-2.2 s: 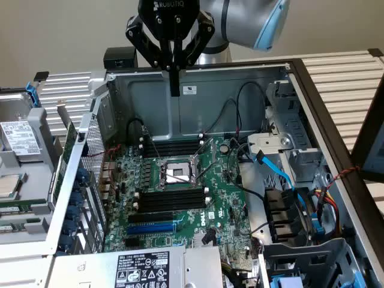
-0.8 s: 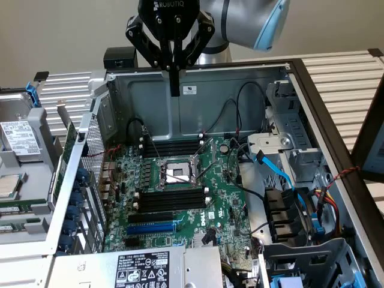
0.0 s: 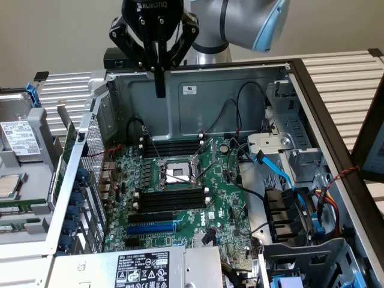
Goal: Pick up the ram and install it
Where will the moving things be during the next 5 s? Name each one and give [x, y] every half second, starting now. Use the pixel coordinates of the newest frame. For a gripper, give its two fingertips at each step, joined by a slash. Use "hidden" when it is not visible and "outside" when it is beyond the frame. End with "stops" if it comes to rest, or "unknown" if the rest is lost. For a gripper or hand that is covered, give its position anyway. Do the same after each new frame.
black Robotiq gripper: [159, 98]/[163, 98] [145, 99]/[150, 99] [131, 100]/[135, 100] [117, 101]/[121, 101] [103, 103]/[107, 102] [88, 104]/[93, 104] [73, 106]/[78, 106] [59, 109]/[64, 109] [45, 112]/[51, 112] [31, 115]/[37, 115] [18, 118]/[23, 118]

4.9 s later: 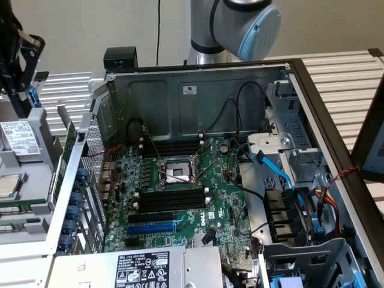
black Robotiq gripper: [20, 118]/[26, 118] [12, 119]/[17, 119] outside outside outside outside outside outside outside outside outside

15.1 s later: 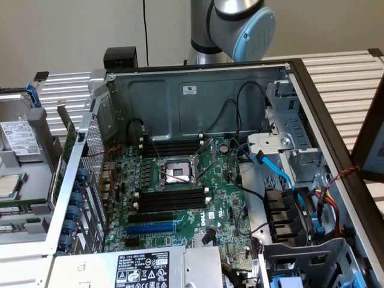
black Robotiq gripper: outside outside outside outside outside outside outside outside [0, 209]/[6, 190] [2, 213]/[8, 195] [3, 218]/[10, 199]

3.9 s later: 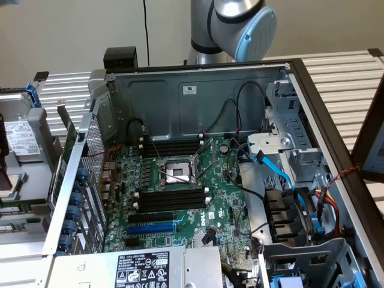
green RAM stick: [10, 227] [10, 227] [10, 227] [10, 227] [10, 227] [10, 227] [10, 227] [10, 227] [9, 225] [8, 221] [6, 214]
black Robotiq gripper: [0, 208]/[6, 190] [1, 213]/[8, 194] [3, 217]/[10, 198] [4, 221]/[12, 202] [6, 225]/[13, 207] [8, 226]/[15, 212] [11, 228]/[16, 216] [13, 229]/[17, 221] [13, 227]/[16, 221] [11, 222]/[13, 218] [8, 215]/[10, 212]

